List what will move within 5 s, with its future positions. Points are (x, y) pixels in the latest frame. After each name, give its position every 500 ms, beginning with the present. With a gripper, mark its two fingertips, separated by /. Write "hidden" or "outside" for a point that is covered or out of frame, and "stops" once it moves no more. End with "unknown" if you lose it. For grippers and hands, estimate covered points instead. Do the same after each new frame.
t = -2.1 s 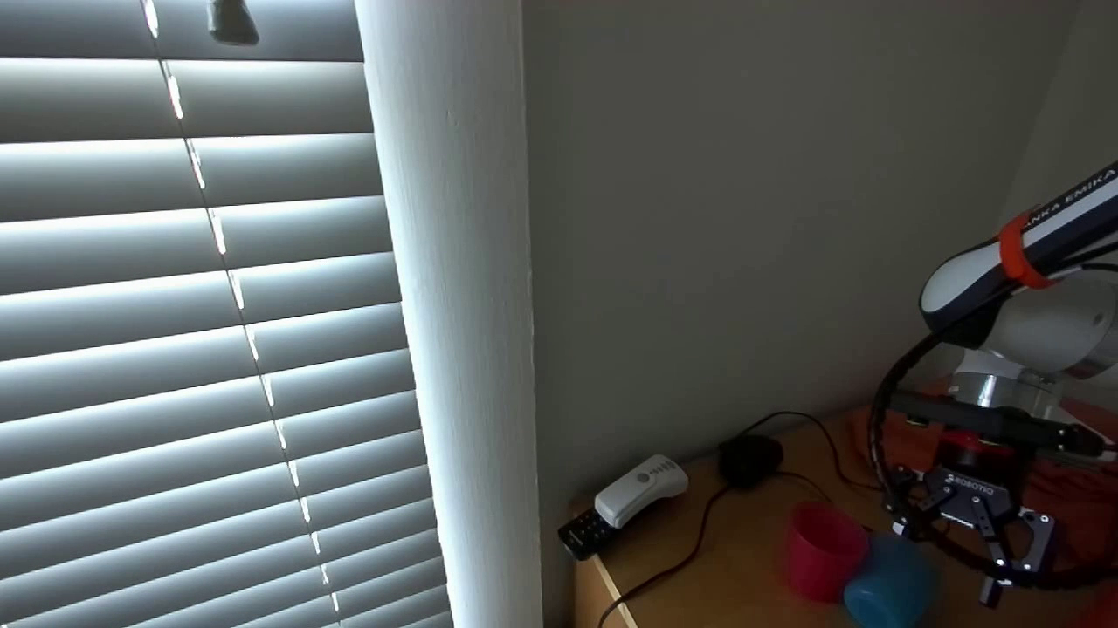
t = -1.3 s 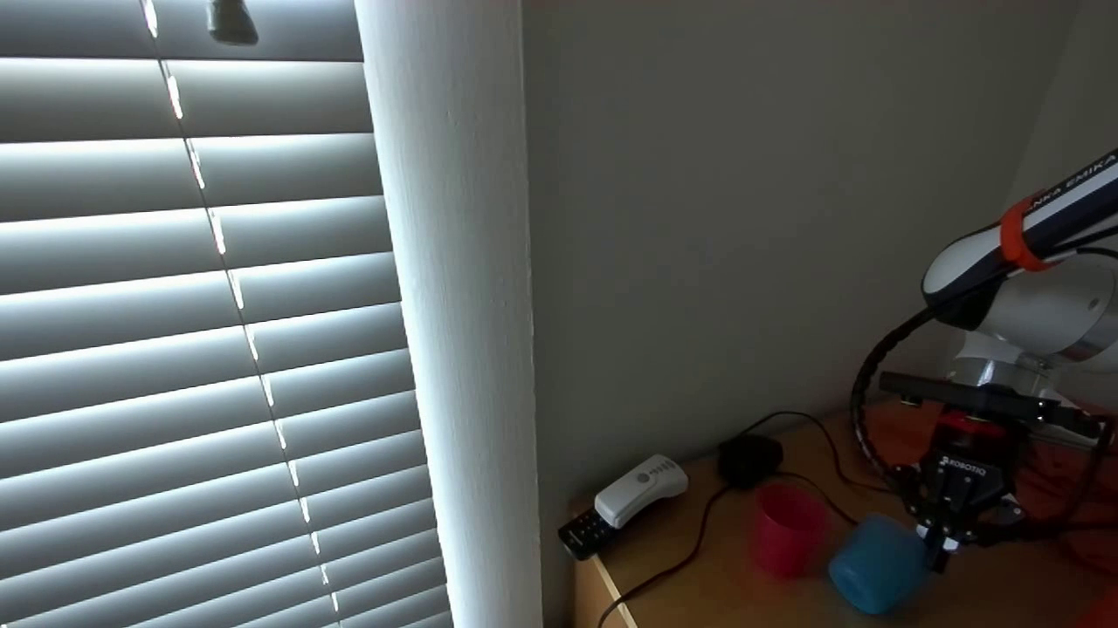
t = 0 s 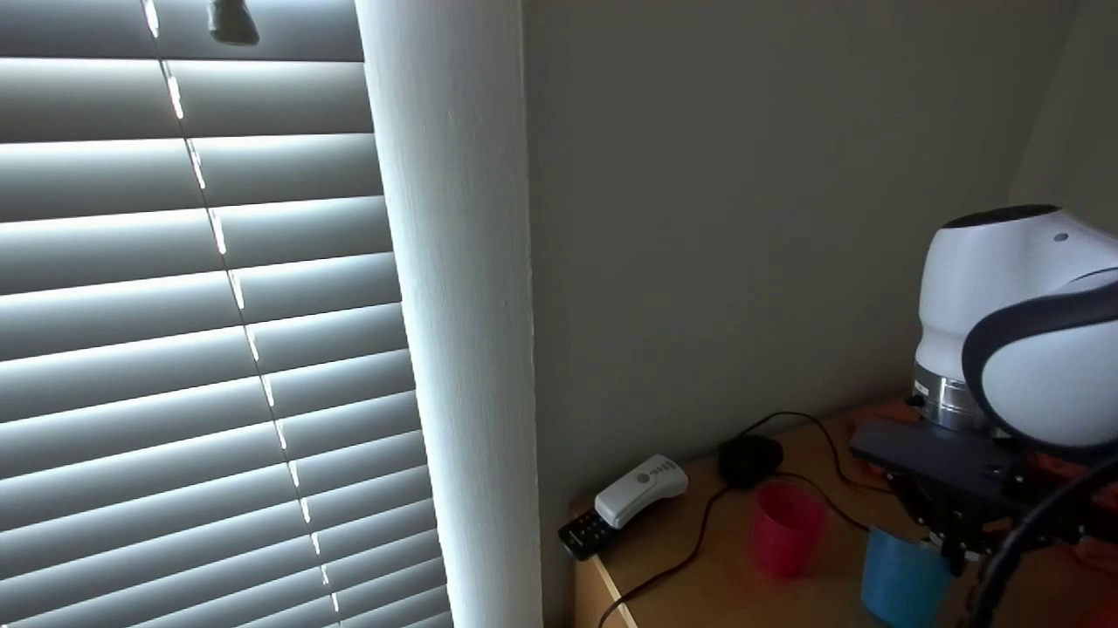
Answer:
black robot gripper: (947, 567)/(957, 572) (932, 559)/(975, 570) (917, 551)/(993, 567) (922, 503)/(1031, 555) (947, 485)/(1068, 543) (1002, 481)/(1109, 538) (1053, 498)/(1116, 554) (1078, 507)/(1116, 566) (1107, 533)/(1116, 592) (1111, 559)/(1116, 618) (1101, 566)/(1116, 626)

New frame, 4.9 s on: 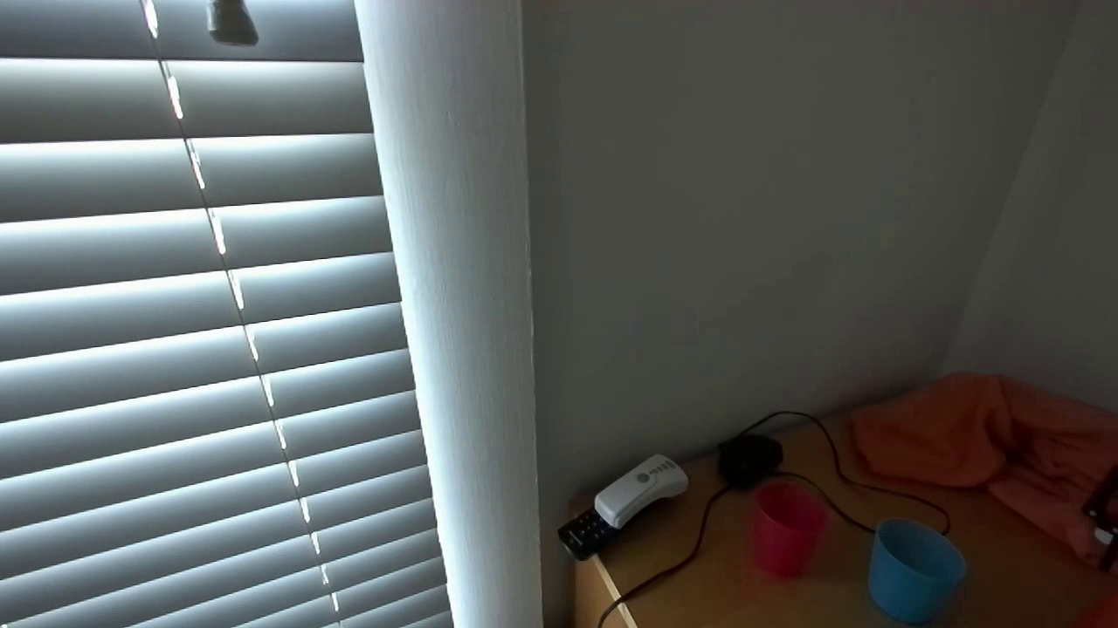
orange plastic cup: hidden hidden hidden hidden hidden hidden hidden (1109, 563) (1080, 579) (1051, 561) (1021, 537)
black robot gripper: (1104, 567)/(1116, 626) (1092, 566)/(1116, 625) (1086, 577)/(1116, 626) (1082, 572)/(1116, 626) (1079, 567)/(1116, 623) (1076, 558)/(1116, 613) (1073, 548)/(1116, 600) (1071, 539)/(1116, 587) (1072, 536)/(1116, 582) (1083, 536)/(1116, 585) (1096, 537)/(1116, 589)

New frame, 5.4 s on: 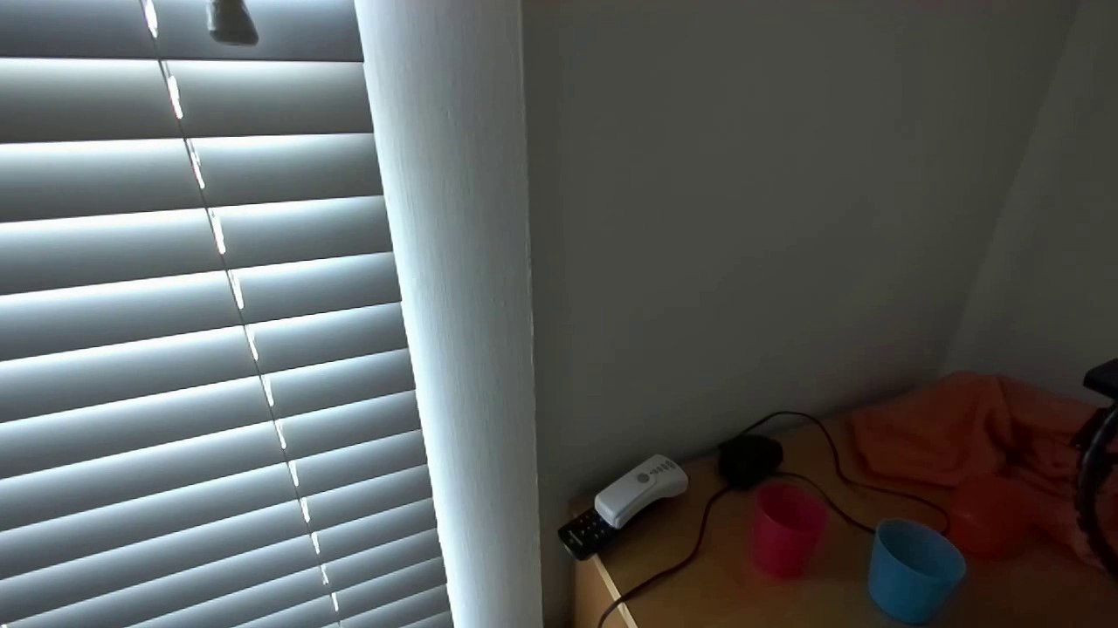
orange plastic cup: (997, 518) (1008, 525) (1020, 533) (1046, 555) (1066, 571) (1042, 550) (1020, 531) (1008, 522) (1017, 516) (1030, 519) (1028, 527)
black robot gripper: (1106, 537)/(1116, 593) (1076, 509)/(1116, 563) (1050, 488)/(1116, 540) (1054, 511)/(1116, 563) (1056, 529)/(1116, 581) (1046, 523)/(1113, 571) (1038, 519)/(1105, 559) (1043, 527)/(1072, 543) (1058, 523)/(1069, 529) (1070, 519)/(1081, 524) (1068, 524)/(1079, 528)

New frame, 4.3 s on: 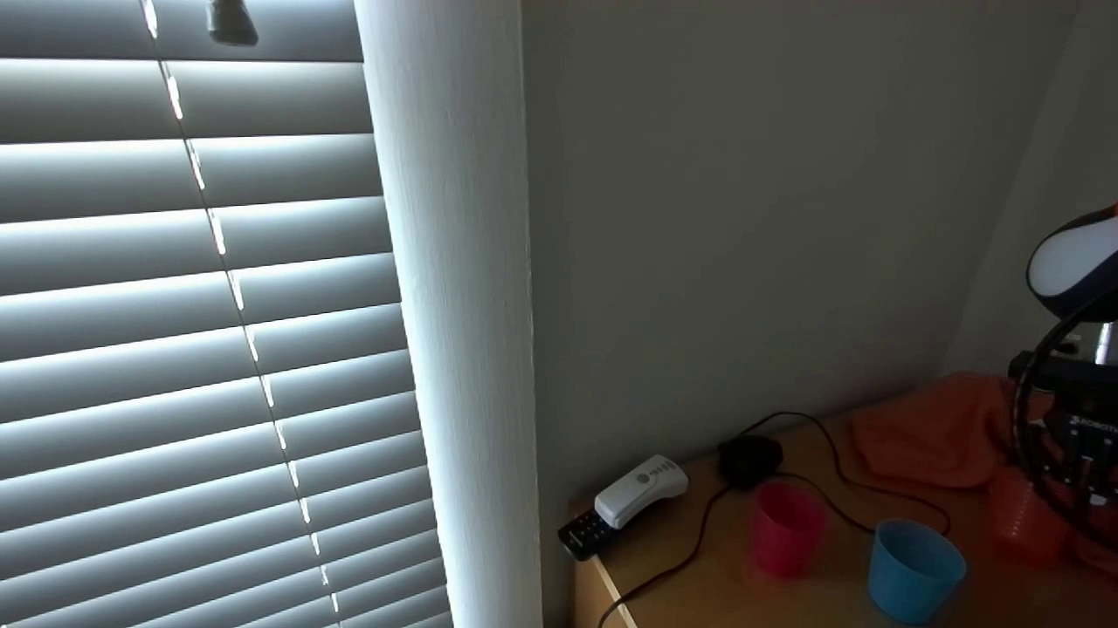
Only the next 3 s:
orange plastic cup: (1031, 515) (1029, 523) (1027, 532) (1044, 552) stops
black robot gripper: (1071, 516)/(1081, 522) (1069, 522)/(1080, 526) (1067, 527)/(1078, 530) (1062, 532)/(1107, 547) (1047, 502)/(1116, 539) (1050, 440)/(1116, 490) (1059, 396)/(1116, 444)

